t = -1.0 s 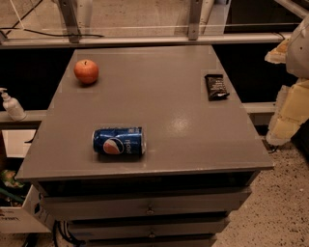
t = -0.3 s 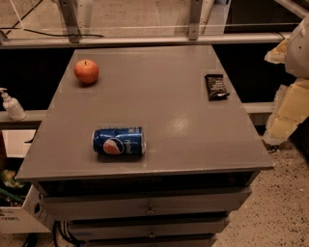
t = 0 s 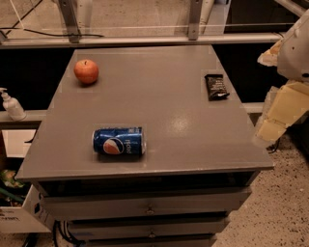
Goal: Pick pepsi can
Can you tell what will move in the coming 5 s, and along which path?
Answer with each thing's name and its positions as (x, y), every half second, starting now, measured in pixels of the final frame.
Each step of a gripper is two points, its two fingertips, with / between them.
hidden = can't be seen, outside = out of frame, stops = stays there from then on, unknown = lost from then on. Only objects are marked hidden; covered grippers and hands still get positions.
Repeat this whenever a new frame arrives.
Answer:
blue Pepsi can: (119, 141) (119, 141) (119, 141) (119, 141) (119, 141) (119, 141) (119, 141) (119, 141) (119, 141) (120, 138) (120, 127)
robot gripper: (258, 144)/(258, 61) (230, 150)/(233, 68) (196, 156)/(202, 75) (163, 160)/(168, 78) (151, 163)/(154, 82) (146, 167)/(148, 89) (137, 171)/(139, 98) (127, 174)/(130, 106) (119, 169)/(122, 116) (115, 153)/(119, 120) (112, 138)/(117, 110)

